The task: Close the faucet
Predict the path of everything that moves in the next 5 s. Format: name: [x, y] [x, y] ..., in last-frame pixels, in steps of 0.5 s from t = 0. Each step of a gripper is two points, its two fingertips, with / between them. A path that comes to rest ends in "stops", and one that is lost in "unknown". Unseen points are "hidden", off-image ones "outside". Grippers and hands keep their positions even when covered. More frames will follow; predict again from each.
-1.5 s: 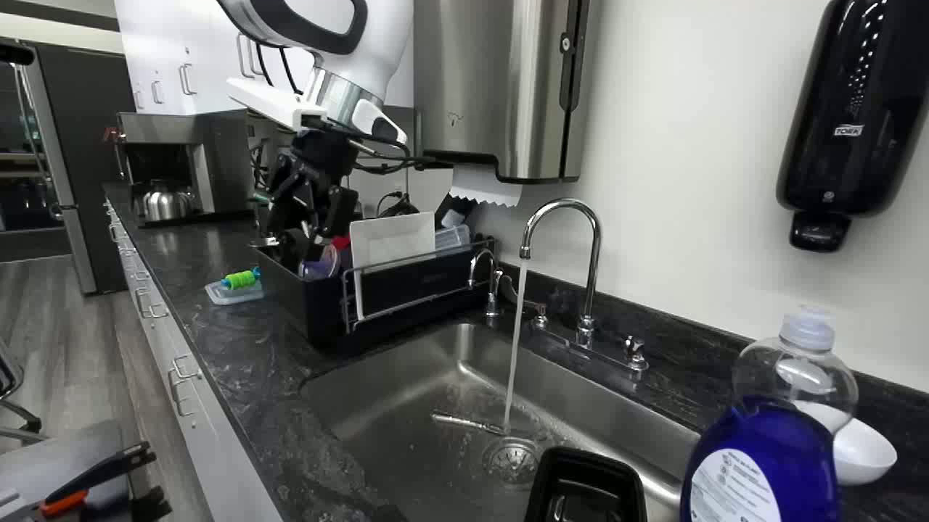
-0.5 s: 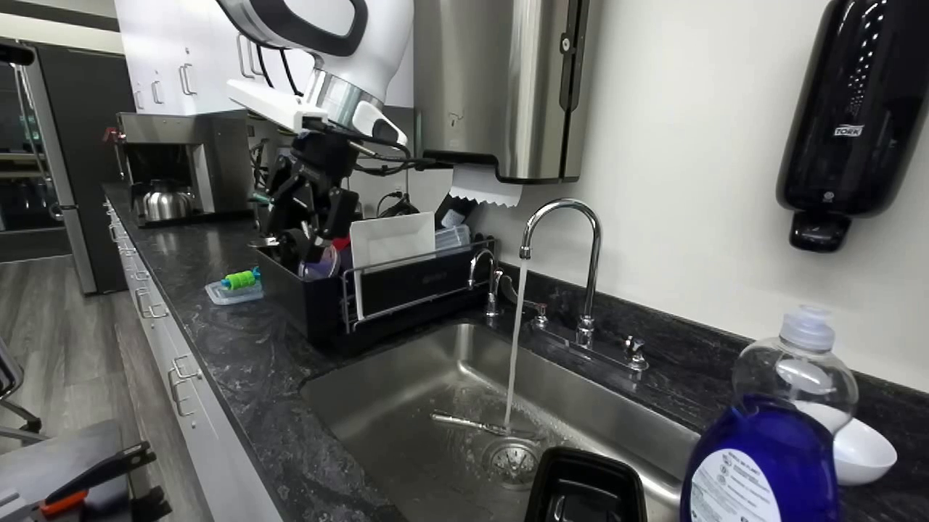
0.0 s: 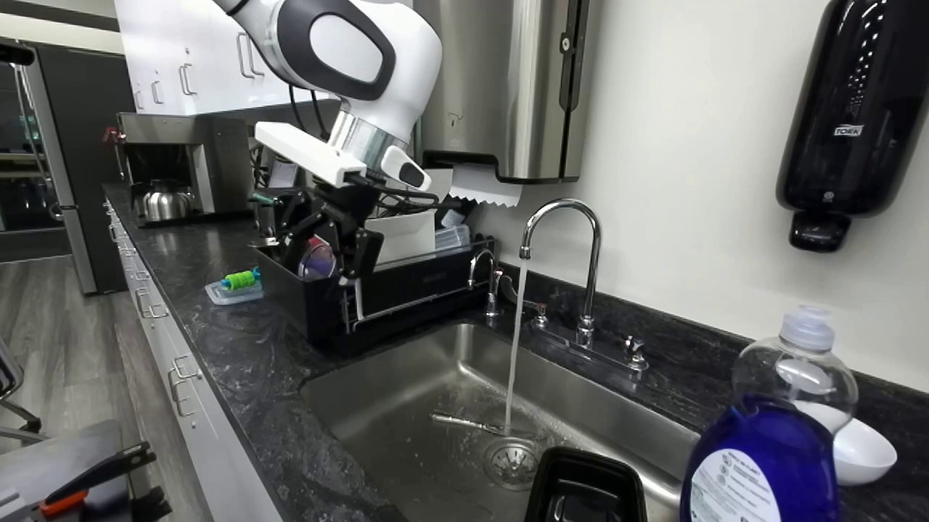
gripper: [335, 300]/[293, 269] [381, 310]/[328, 283] [442, 324]/[383, 303] [481, 324]/[424, 308] [479, 325]/[421, 310] [513, 346]/[453, 337] [553, 346]/[492, 342] [577, 342]/[519, 341] [606, 343]/[547, 342] stops

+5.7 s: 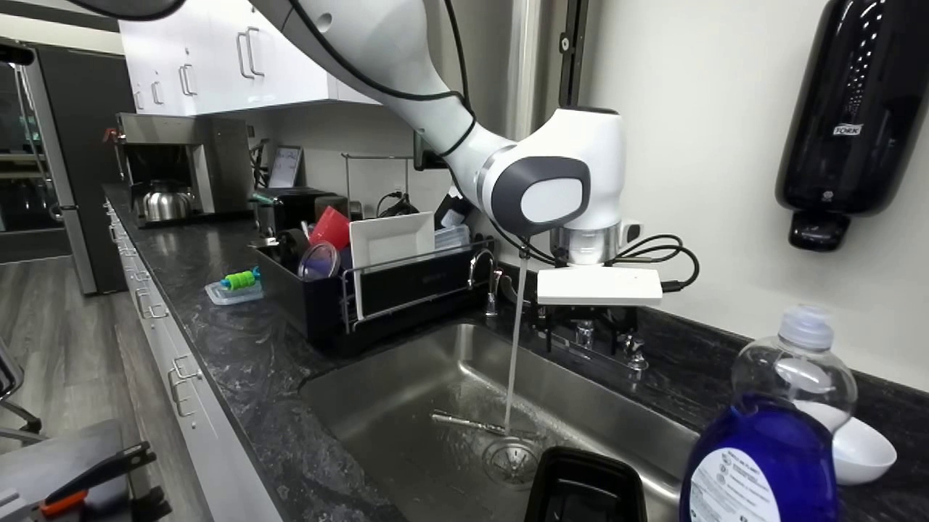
chrome faucet lever handle: [633, 348] [633, 348] [638, 349] [646, 351] [653, 352] [657, 352] stops
gripper: [611, 350]/[553, 350] [623, 358]/[565, 360] [635, 361]/[577, 364] [646, 357]/[588, 362] [655, 356]/[597, 362] [662, 355]/[604, 361] [665, 352]/[608, 360] [666, 352]/[608, 360] [666, 351]/[608, 358] [664, 348]/[602, 354] [608, 360]/[539, 361]

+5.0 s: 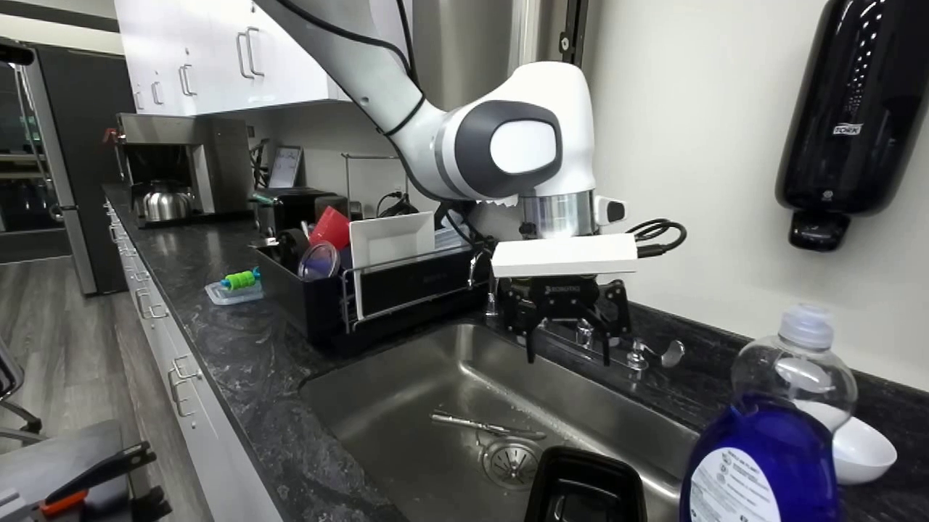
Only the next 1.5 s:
gripper: [608, 360]/[539, 361] [554, 338]/[489, 337] [482, 309]/[435, 309] [456, 289]/[419, 281]

